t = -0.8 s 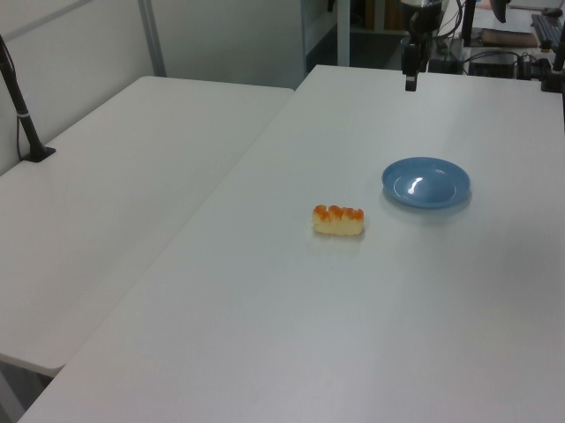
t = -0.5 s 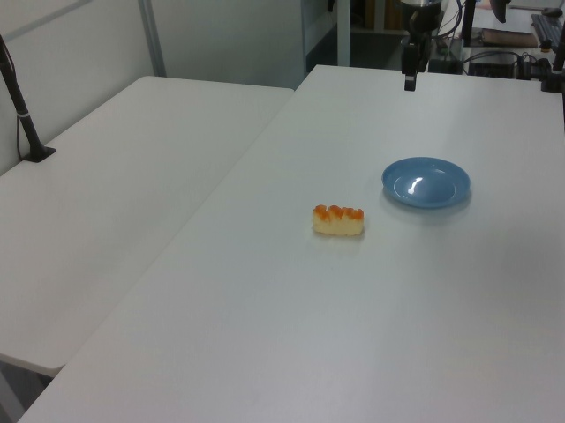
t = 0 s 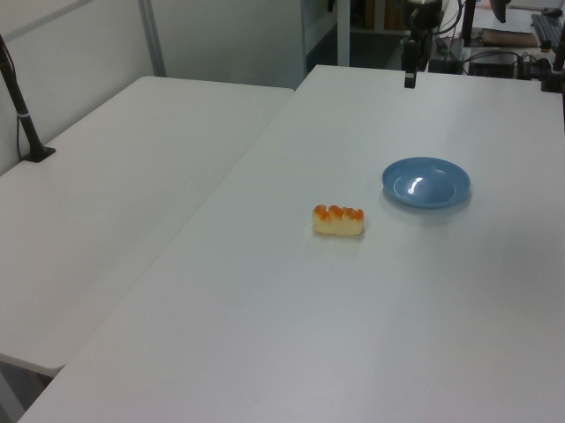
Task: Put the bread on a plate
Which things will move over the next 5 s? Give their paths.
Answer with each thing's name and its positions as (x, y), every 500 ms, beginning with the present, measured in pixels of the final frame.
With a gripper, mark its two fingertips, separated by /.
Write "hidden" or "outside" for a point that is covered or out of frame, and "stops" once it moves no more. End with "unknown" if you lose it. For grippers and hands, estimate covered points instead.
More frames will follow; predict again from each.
bread roll with orange top: (338, 220) (338, 220) (338, 220) (338, 220) (338, 220) (338, 220) (338, 220) (341, 210) (348, 192) (377, 147) (401, 134)
gripper: (420, 70)/(410, 87) (420, 67)/(409, 82) (400, 85)/(390, 100) (380, 116)/(372, 133) (371, 155)/(367, 175) (360, 188)/(358, 210) (346, 209)/(341, 232) (343, 220)/(340, 236) (357, 191)/(354, 203) (385, 147)/(382, 157) (408, 135)/(405, 145)

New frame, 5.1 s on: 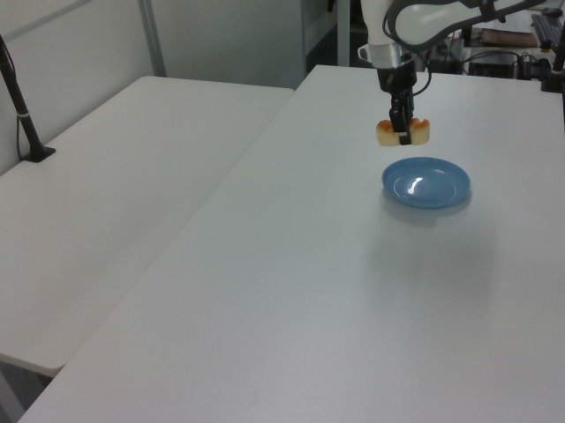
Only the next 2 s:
bread roll with orange top: (403, 132) (416, 143) (426, 182) (430, 183) (433, 184)
gripper: (410, 134)/(407, 143) (423, 141)/(420, 152) (430, 143)/(428, 157) (433, 141)/(431, 156) (408, 107)/(403, 126)

